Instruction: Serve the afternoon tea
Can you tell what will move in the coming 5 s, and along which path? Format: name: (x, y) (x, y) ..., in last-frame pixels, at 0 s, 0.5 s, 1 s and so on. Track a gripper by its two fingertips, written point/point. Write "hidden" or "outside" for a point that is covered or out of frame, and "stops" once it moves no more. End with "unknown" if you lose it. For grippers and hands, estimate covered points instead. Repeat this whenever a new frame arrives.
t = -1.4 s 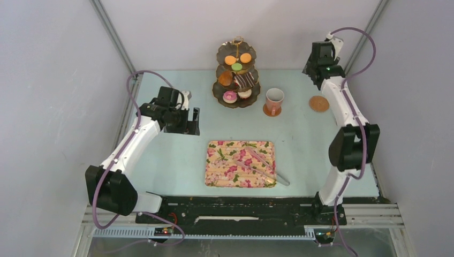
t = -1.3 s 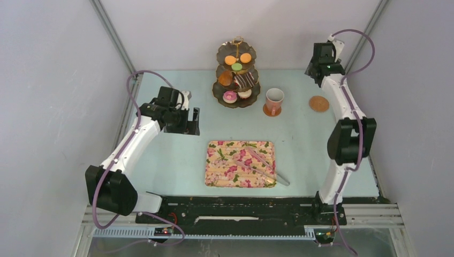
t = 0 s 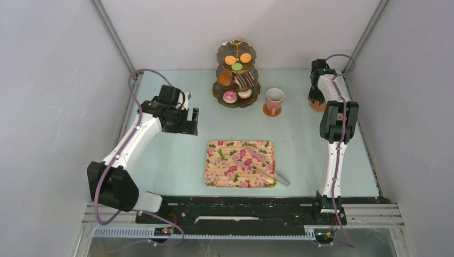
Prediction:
round wooden coaster: (318, 104) (316, 104) (313, 105) (310, 105) (305, 106) (298, 107) (296, 107) stops
robot's right gripper: (315, 103)/(320, 104) (310, 108)/(315, 109) (323, 103)/(329, 104) (313, 104)/(321, 104) (298, 112)/(306, 112) (297, 109)/(305, 110) (296, 107)/(305, 107) (312, 81)/(328, 83) (340, 113)/(354, 118) (340, 124)/(351, 129) (340, 127)/(349, 131)

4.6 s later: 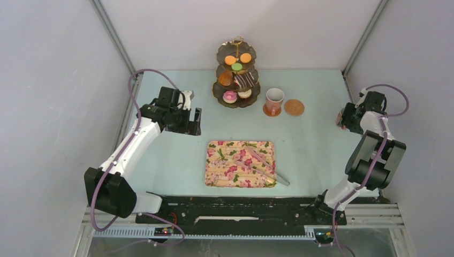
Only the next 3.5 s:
pink cup: (345, 118) (345, 118) (345, 118) (336, 113) (318, 106) (299, 99) (298, 100) (297, 101)
robot's right gripper: (339, 125)/(350, 130) (341, 127)/(349, 130) (342, 127)/(346, 128) (342, 126)/(344, 127) (316, 109)/(318, 109) (298, 107)/(300, 107) (297, 111)/(299, 111) (295, 111)/(302, 111)

